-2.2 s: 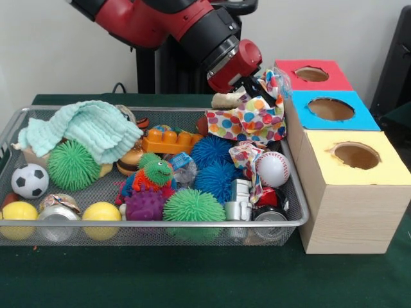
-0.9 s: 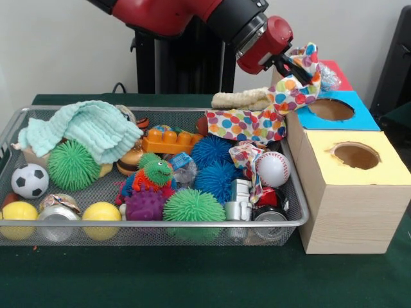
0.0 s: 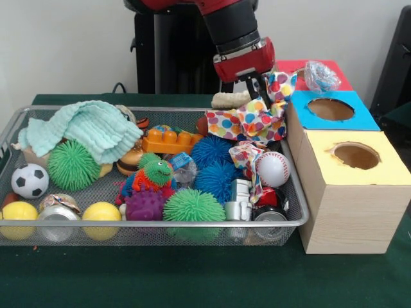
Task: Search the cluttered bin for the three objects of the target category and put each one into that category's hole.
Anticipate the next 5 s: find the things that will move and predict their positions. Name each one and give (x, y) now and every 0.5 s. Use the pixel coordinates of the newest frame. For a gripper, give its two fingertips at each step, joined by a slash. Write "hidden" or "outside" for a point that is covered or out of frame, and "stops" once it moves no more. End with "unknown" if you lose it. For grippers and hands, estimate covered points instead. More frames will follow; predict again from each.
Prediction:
large crumpled polka-dot paper: (267, 105) (245, 117) (217, 127) (185, 123) (134, 122) (112, 143) (116, 150) (120, 151) stops
gripper: (260, 111)/(260, 111) (238, 124)/(238, 124) (212, 133)/(212, 133) (177, 128)/(177, 128) (114, 121)/(114, 121) (106, 127)/(81, 127) (124, 132)/(100, 133) (167, 132)/(142, 134) (201, 122)/(177, 123) (197, 128)/(174, 129) (177, 141)/(154, 141)

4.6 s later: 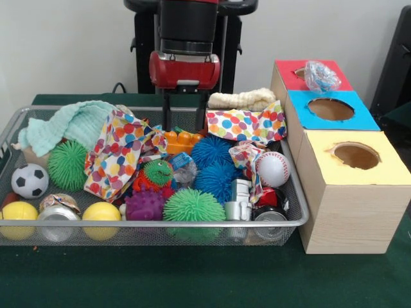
gripper: (194, 131)/(170, 131) (175, 143)/(151, 143) (172, 153)/(149, 153) (175, 154)/(152, 154) (173, 154)/(150, 154) (167, 153)/(142, 153) (180, 149)/(155, 149) (203, 147)/(178, 149) (229, 153)/(207, 156) (219, 155)/(198, 157) (195, 150)/(172, 151)

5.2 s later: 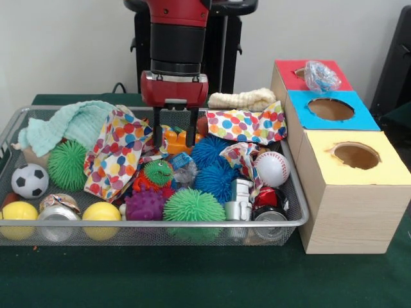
large crumpled polka-dot paper: (121, 151) (121, 151) (120, 151) (120, 151) (117, 153) (109, 158) (104, 160) (105, 159) (109, 159) stops
gripper: (185, 147)/(161, 148) (193, 151)/(171, 152) (200, 156)/(178, 157) (205, 161)/(184, 163) (191, 169)/(170, 170) (174, 176)/(153, 177) (163, 182)/(141, 183) (172, 178)/(150, 180) (185, 161)/(162, 163) (187, 154)/(164, 156) (203, 157)/(182, 160)

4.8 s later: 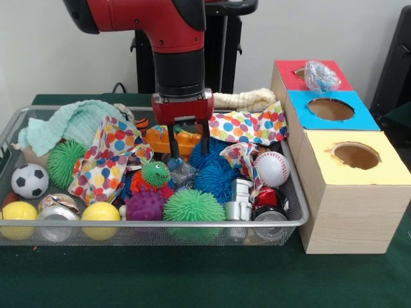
large crumpled polka-dot paper: (109, 158) (109, 158) (109, 158) (108, 158) (107, 159) (103, 161) stops
crushed clear bottle with blue label: (181, 171) (181, 173) (181, 175) (179, 177) (175, 180) (158, 156) (144, 133) (151, 112) (196, 94) (250, 81) (277, 73)
orange toy block: (173, 143) (173, 143) (173, 143) (173, 144) (172, 145) (170, 143) (167, 143) (164, 153) (165, 153) (167, 153) (168, 153)
gripper: (198, 156)/(176, 159) (202, 162)/(180, 165) (201, 171)/(181, 175) (189, 178)/(169, 181) (175, 184)/(174, 184) (164, 171)/(163, 172) (141, 137)/(140, 137) (146, 113)/(145, 113) (197, 98)/(195, 98) (252, 86)/(251, 86) (283, 77)/(282, 77)

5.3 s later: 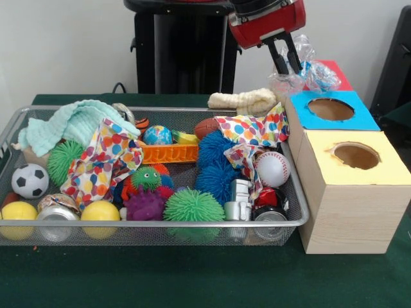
crushed clear bottle with blue label: (293, 68) (309, 70) (336, 75) (351, 74) (350, 71) (335, 68) (327, 65) (322, 65) (316, 67) (318, 67) (320, 68)
orange toy block: (169, 153) (169, 153) (169, 153) (165, 153) (159, 153) stops
blue spiky ball: (218, 150) (219, 150) (227, 145) (207, 157) (198, 158) stops
gripper: (289, 76)/(288, 76) (307, 79)/(306, 80) (335, 85)/(333, 85) (352, 83)/(351, 83) (350, 82)/(349, 82) (332, 77)/(331, 78) (324, 75)/(323, 76) (320, 74)/(318, 75) (313, 77)/(312, 77) (317, 76)/(315, 77) (318, 78)/(316, 78)

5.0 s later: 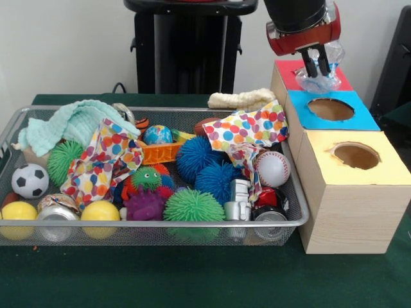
crushed clear bottle with blue label: (320, 68) (322, 71) (325, 73) (328, 75) (336, 79) (342, 84) (344, 84) (347, 84) (348, 87) (347, 92) (345, 94)
gripper: (317, 77)/(316, 77) (318, 80)/(317, 81) (322, 83)/(321, 84) (325, 85)/(323, 85) (331, 89)/(330, 89) (339, 94)/(338, 94) (340, 95)/(339, 95) (345, 94)/(344, 95) (347, 95)/(345, 96) (346, 103)/(344, 103) (343, 104)/(342, 104)

